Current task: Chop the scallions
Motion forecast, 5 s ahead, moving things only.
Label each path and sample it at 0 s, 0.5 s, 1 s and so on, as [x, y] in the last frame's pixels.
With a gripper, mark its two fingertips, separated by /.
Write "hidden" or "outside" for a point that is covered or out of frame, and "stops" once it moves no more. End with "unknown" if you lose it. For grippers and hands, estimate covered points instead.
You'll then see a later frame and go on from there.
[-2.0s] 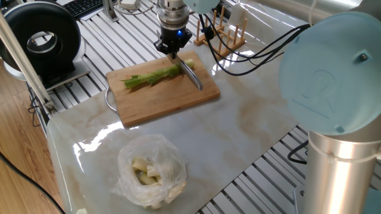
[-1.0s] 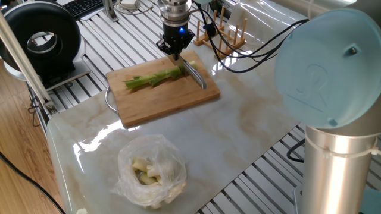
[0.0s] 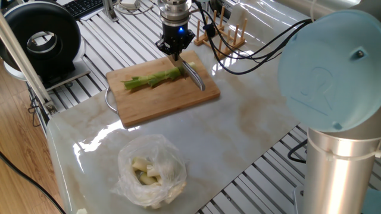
steel knife: [188, 71] [188, 73] [188, 74] [187, 74] [186, 74] [185, 75] [186, 74] [185, 72] [183, 71] [180, 68] [180, 68]
gripper: [175, 59]/[176, 59] [175, 61]/[175, 61] [175, 60]/[176, 60] [175, 61]/[175, 60] [174, 61]/[174, 61] [173, 61]/[173, 61] [173, 60]/[174, 60] [172, 58]/[173, 58] [169, 56]/[170, 56] stops

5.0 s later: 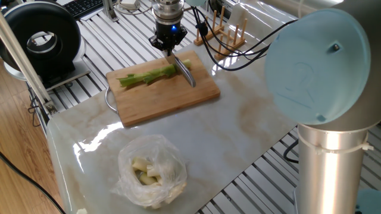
steel knife: [180, 68] [181, 69] [182, 69] [182, 71] [183, 70] [183, 66] [173, 61] [163, 60] [163, 59] [162, 60] [161, 61]
gripper: [168, 54]/[168, 54] [169, 56]/[169, 56] [171, 58]/[171, 58] [171, 58]/[171, 58] [171, 57]/[171, 57] [170, 52]/[171, 52] [158, 46]/[158, 46] [152, 46]/[152, 46] [152, 46]/[152, 46] [151, 46]/[152, 46] [150, 48]/[150, 48]

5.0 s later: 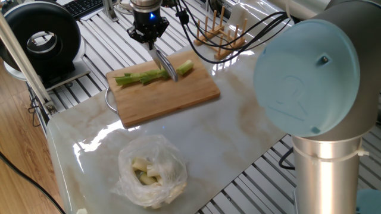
steel knife: [161, 61] [158, 64] [158, 67] [158, 68] [159, 69] stops
gripper: [150, 48]/[151, 48] [148, 51]/[148, 51] [147, 53]/[147, 53] [147, 54]/[148, 54] stops

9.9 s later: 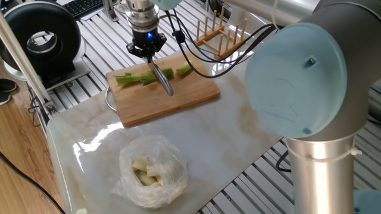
gripper: [153, 63]/[153, 62] [153, 60]/[153, 60] [153, 63]/[153, 63] [153, 66]/[153, 66] [151, 61]/[151, 61] [150, 61]/[150, 61] [149, 62]/[149, 62] [148, 60]/[148, 60] [151, 59]/[151, 59] [153, 58]/[153, 58] [146, 55]/[146, 55]

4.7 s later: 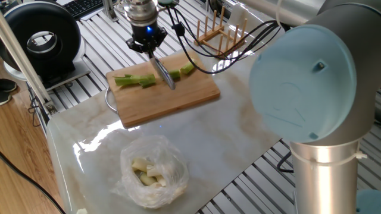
steel knife: [160, 70] [151, 72] [142, 74] [135, 76] [137, 78] [138, 80] [138, 80] stops
gripper: [150, 56]/[150, 56] [139, 54]/[139, 54] [130, 57]/[130, 57] [128, 61]/[128, 61] [129, 63]/[130, 63] [130, 64]/[130, 64] [131, 65]/[131, 64] stops

